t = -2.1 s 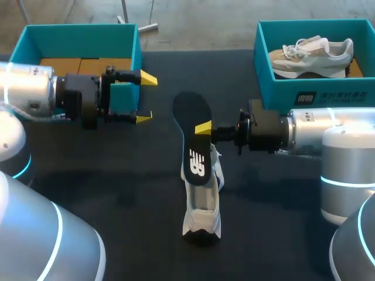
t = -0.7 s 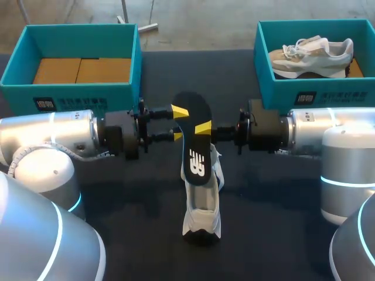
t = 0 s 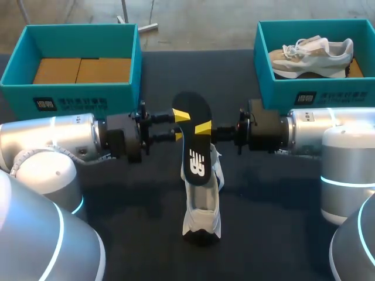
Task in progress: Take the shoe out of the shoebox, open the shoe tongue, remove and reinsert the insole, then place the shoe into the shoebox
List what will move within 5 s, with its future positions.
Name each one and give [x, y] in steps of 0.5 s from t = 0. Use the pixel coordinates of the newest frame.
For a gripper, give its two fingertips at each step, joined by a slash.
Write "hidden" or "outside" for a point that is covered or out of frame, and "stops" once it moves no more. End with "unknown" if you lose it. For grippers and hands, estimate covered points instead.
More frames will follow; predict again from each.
black insole: [194, 137] [194, 137] [194, 137] [194, 138] [192, 142] [186, 148] [174, 155] [175, 169] [170, 186] [176, 195] [183, 203]
robot's left gripper: [189, 118]/[189, 129] [190, 118]/[189, 126] [193, 116]/[193, 123] [195, 118]/[195, 120] [195, 119]/[195, 121] [189, 132]/[189, 134] [176, 136]/[176, 138] [178, 148]/[177, 150] [173, 164]/[173, 166] [180, 173]/[180, 175] [187, 182]/[187, 184]
robot's right gripper: [195, 132]/[195, 133] [195, 132]/[195, 133] [195, 132]/[195, 133] [195, 132]/[195, 132] [196, 130]/[199, 141] [215, 132]/[220, 146] [226, 133]/[228, 146] [241, 151]/[243, 153] [268, 168]/[259, 160] [272, 177]/[263, 162] [286, 192]/[277, 170]

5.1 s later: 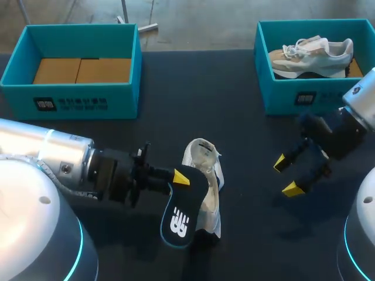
black insole: [184, 205] [186, 206] [189, 204] [190, 207] [190, 211] [190, 215] [192, 216] [191, 216] [189, 215] [188, 212] [191, 210]
robot's left gripper: [188, 185]/[187, 187] [189, 187]/[189, 189] [190, 187]/[190, 189] [190, 193]/[190, 196] [191, 197]/[190, 200] [194, 202]/[193, 205] [196, 204]/[196, 206] [197, 205]/[197, 208] [192, 207]/[192, 209] [193, 204]/[192, 206] [193, 202]/[193, 204]
robot's right gripper: [285, 194]/[277, 172] [275, 197]/[273, 174] [268, 207]/[266, 180] [257, 219]/[255, 189] [245, 220]/[244, 191] [242, 225]/[240, 196] [236, 227]/[235, 199] [230, 229]/[232, 200] stops

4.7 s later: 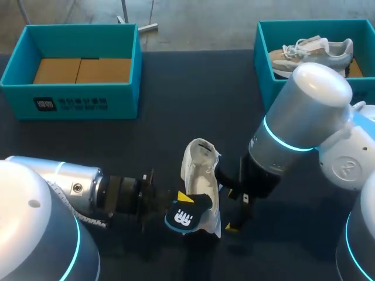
black insole: [189, 211] [193, 210] [194, 213] [198, 214] [202, 214] [204, 214] [204, 213] [202, 211] [202, 210] [203, 207] [204, 205]
robot's left gripper: [193, 204]/[192, 206] [195, 201]/[194, 204] [198, 204]/[198, 207] [205, 207]/[205, 209] [208, 207]/[208, 209] [209, 206]/[208, 208] [208, 204]/[207, 207] [205, 203]/[205, 205] [205, 201]/[204, 204] stops

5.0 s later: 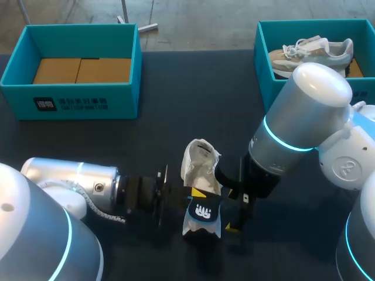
black insole: [204, 205] [205, 202] [205, 202] [207, 208] [206, 207] [207, 204] [206, 200] [204, 196] [204, 192] stops

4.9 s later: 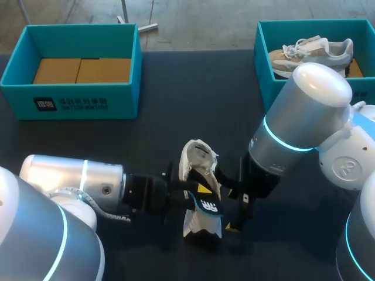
black insole: [204, 193] [204, 189] [203, 188] [203, 187] [204, 186] [203, 186] [202, 187] [203, 186] [202, 186] [202, 186] [203, 183]
robot's left gripper: [210, 194]/[209, 202] [207, 198]/[207, 201] [205, 198]/[205, 200] [205, 193]/[204, 195] [207, 194]/[206, 200] [204, 201]/[204, 203] [201, 198]/[201, 200] [206, 195]/[205, 199] [203, 199]/[203, 201] [201, 197]/[200, 198] [204, 192]/[203, 198]

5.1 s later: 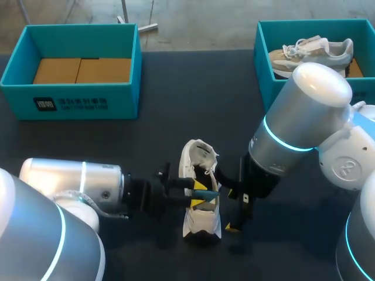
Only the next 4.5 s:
robot's left gripper: [205, 190]/[204, 199] [202, 199]/[202, 201] [199, 198]/[199, 200] [205, 192]/[204, 199] [204, 193]/[201, 203] [201, 198]/[201, 199] [205, 198]/[204, 201] [205, 192]/[200, 206] [192, 192]/[186, 206] [183, 186]/[177, 198]

